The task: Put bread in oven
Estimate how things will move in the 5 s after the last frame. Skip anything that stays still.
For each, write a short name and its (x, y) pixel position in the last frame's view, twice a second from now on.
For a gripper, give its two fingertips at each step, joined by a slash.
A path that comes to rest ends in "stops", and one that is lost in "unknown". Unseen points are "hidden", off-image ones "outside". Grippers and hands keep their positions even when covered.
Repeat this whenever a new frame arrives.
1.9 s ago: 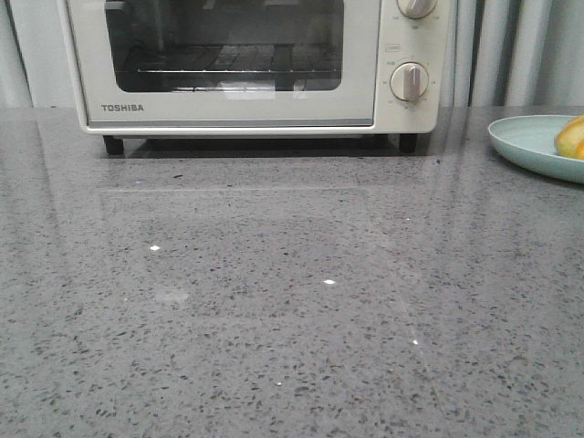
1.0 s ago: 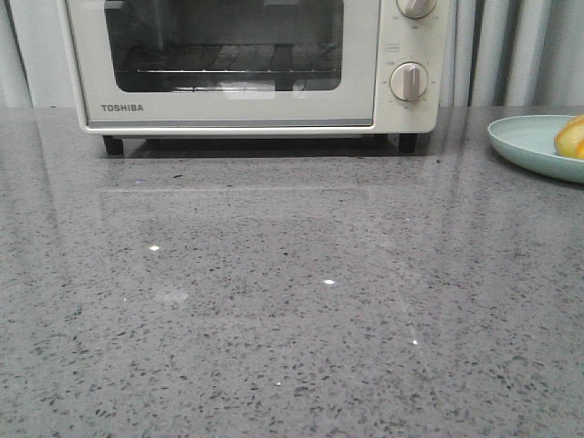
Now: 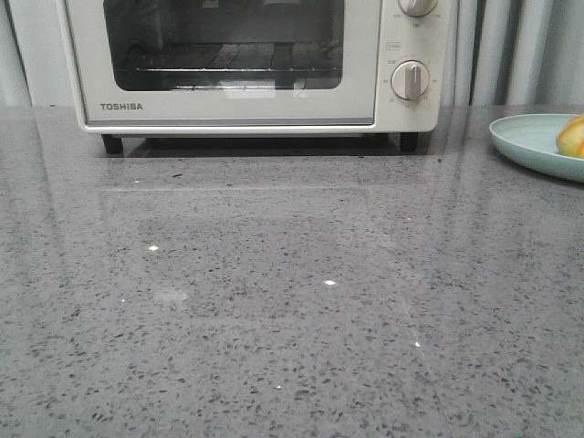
oven door with glass window: (224, 59) (224, 59) (224, 59) (224, 59) (224, 59) (222, 64) (215, 84) (211, 132) (210, 160) stops
left gripper: outside outside outside outside outside outside (208, 104)/(214, 82) (192, 160)/(200, 138) (174, 152)/(184, 133) outside outside

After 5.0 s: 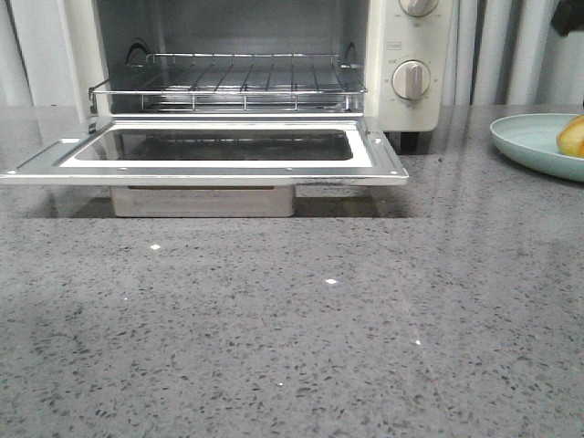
golden croissant: (573, 138) (573, 138) hidden hidden (212, 24) (232, 32) (247, 47) (241, 58) stops
right gripper: outside (579, 155)/(582, 141) outside outside (233, 42)/(258, 26) (248, 51)/(269, 34) (241, 61)/(287, 40) outside outside outside outside

